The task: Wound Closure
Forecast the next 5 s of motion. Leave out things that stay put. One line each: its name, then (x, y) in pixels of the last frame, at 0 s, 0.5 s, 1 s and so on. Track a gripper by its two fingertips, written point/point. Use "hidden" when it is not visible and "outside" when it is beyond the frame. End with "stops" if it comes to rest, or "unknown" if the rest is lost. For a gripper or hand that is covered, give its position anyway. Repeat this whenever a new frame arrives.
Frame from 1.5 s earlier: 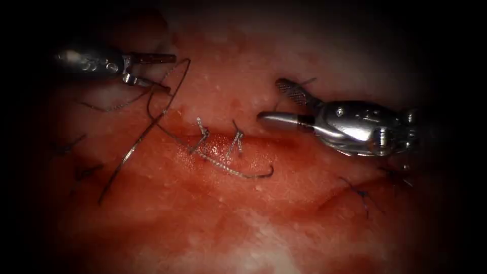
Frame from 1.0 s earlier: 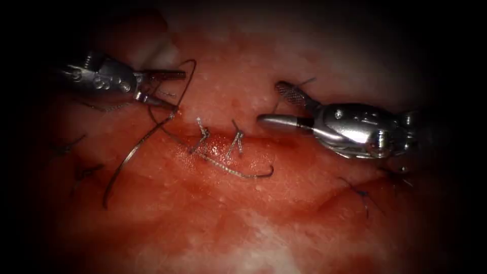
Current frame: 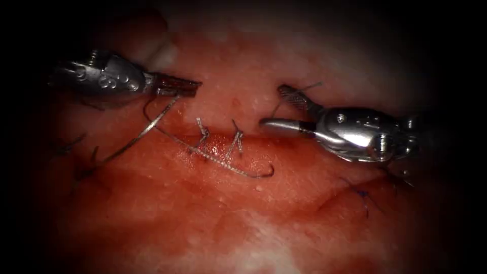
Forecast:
curved suture needle: (129, 143) (116, 159) (103, 174) (105, 164) (126, 134) (118, 145) (128, 137) (126, 147) (125, 163) (123, 180) (122, 197)
long braided suture thread: (214, 140) (222, 152) (231, 164) (249, 170) (242, 143) (234, 140) (247, 135) (259, 135) (265, 137) (269, 140) (274, 143)
left gripper: (200, 84)/(196, 93) (195, 94)/(193, 105) (189, 103)/(189, 116) (217, 94)/(217, 110) (225, 75)/(225, 86) (225, 99)/(225, 109) (232, 91)/(232, 100) (223, 104)/(223, 113) (228, 116)/(227, 126) (236, 128)/(236, 139) (245, 140)/(244, 153)
right gripper: (279, 88)/(260, 123) (297, 123)/(287, 143) (315, 158)/(313, 164) (205, 136)/(203, 145) (189, 150)/(188, 157) (164, 161)/(162, 167) (138, 168)/(135, 199) (172, 138)/(166, 190) (192, 125)/(185, 177) (209, 116)/(201, 164) (225, 108)/(217, 150)

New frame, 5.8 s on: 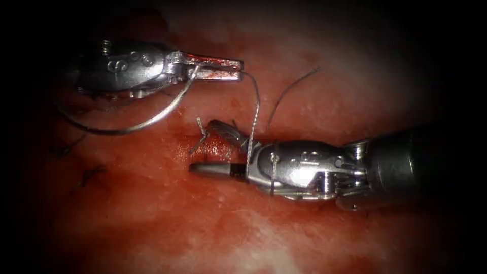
curved suture needle: (129, 114) (138, 114) (147, 143) (156, 172) (160, 182) (169, 176) (179, 167) (178, 167) hidden hidden hidden
long braided suture thread: (265, 132) (265, 135) (273, 139) (283, 142) (290, 139) (292, 131) (292, 123) (288, 117) (284, 113) (280, 108) (279, 106)
left gripper: (243, 65)/(241, 76) (244, 75)/(242, 85) (241, 109)/(240, 118) (244, 139)/(243, 148) (250, 149)/(248, 157) (260, 143)/(259, 152) (271, 135)/(269, 145) (269, 125)/(268, 134) (265, 73)/(263, 81) (260, 21)/(259, 29) outside
right gripper: (209, 123)/(189, 168) (205, 130)/(190, 176) (224, 126)/(211, 174) (255, 117)/(239, 158) (290, 105)/(270, 137) (305, 89)/(283, 113) (304, 71)/(280, 89) (293, 63)/(269, 81) (285, 87)/(268, 100) (276, 111)/(267, 119) (267, 137)/(262, 143)

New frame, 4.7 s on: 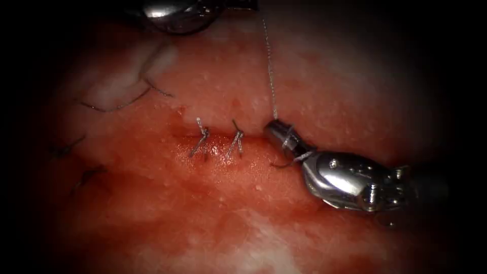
long braided suture thread: (279, 107) (279, 107) (281, 112) (283, 117) (284, 119) (284, 121) (283, 124) stops
right gripper: (273, 121)/(266, 127) (266, 148)/(261, 154) (268, 174)/(262, 180) (263, 182)/(257, 189) (263, 195)/(257, 201) (261, 206)/(255, 212) (256, 212)/(251, 218) (251, 215)/(246, 222) (247, 219)/(242, 226) (245, 223)/(240, 230) (244, 226)/(238, 232)

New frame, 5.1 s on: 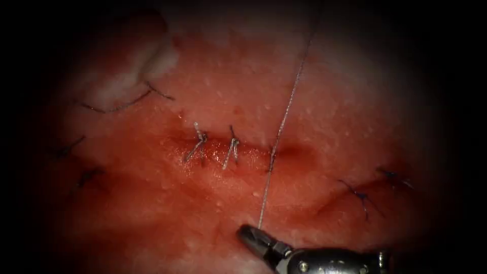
curved suture needle: hidden hidden hidden (220, 129) (199, 158) (193, 142) (199, 129) (200, 136) (199, 149) (195, 155) (191, 186)
long braided suture thread: (282, 127) (275, 134) (289, 120) (298, 131) (291, 151) (281, 152) (279, 152) (282, 156) (285, 167) stops
left gripper: outside outside outside (290, 80)/(288, 91) (270, 110)/(268, 121) (254, 102)/(253, 111) (256, 93)/(255, 102) (259, 98)/(258, 108) (259, 109)/(258, 118) (256, 113)/(256, 123) (254, 141)/(253, 151)
right gripper: (243, 226)/(238, 233) (270, 218)/(240, 261) (264, 159)/(246, 197) (266, 106)/(259, 122) (275, 75)/(272, 81) (269, 92)/(268, 98) (242, 122)/(243, 130) (242, 169)/(252, 183) (241, 204)/(274, 239) (237, 218)/(264, 244) (257, 219)/(263, 224)

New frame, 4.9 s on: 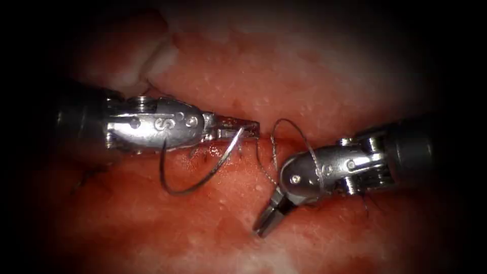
curved suture needle: (196, 170) (172, 252) hidden hidden hidden hidden hidden hidden hidden (116, 239) (118, 195)
long braided suture thread: (288, 169) (277, 156) (274, 166) (269, 170) (269, 172) (266, 172) (267, 173) (263, 169) (253, 176) (237, 182) (227, 164)
left gripper: (259, 126)/(259, 135) (231, 205)/(230, 215) outside outside outside outside outside outside outside (178, 189)/(177, 205) (203, 124)/(202, 137)
right gripper: (255, 231)/(262, 236) (264, 171)/(269, 177) (283, 126)/(288, 132) (277, 110)/(282, 116) (273, 91)/(276, 99) (258, 90)/(260, 97) (263, 86)/(264, 94) (316, 80)/(314, 107) (302, 95)/(298, 123) (218, 132)/(217, 143) (183, 151)/(183, 160)

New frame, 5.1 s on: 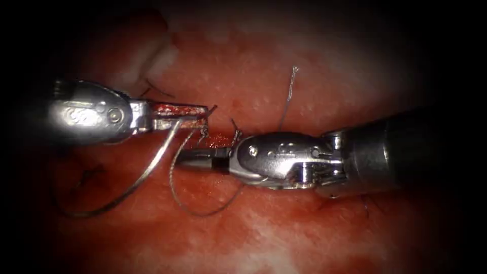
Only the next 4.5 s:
curved suture needle: (118, 186) (125, 158) (126, 149) (145, 169) (175, 193) (190, 189) (191, 178) (175, 163) (158, 148) (179, 38)
long braided suture thread: (225, 161) (224, 149) (239, 141) (265, 141) (286, 140) (290, 131) (288, 124) (286, 126) (284, 128) (273, 110)
left gripper: (208, 111)/(207, 123) (213, 94)/(212, 105) (209, 95)/(208, 105) (220, 121)/(219, 130) (244, 148)/(243, 157) (259, 143)/(258, 152) (261, 134)/(260, 143) (247, 121)/(246, 130) (232, 108)/(231, 117) (246, 8)/(244, 18)
right gripper: (177, 155)/(176, 164) (143, 163)/(142, 170) (141, 170)/(140, 177) (194, 150)/(192, 164) (264, 114)/(255, 136) (298, 80)/(273, 104) (298, 69)/(274, 79) (291, 80)/(276, 87) (284, 91)/(278, 96) (276, 135)/(271, 141)

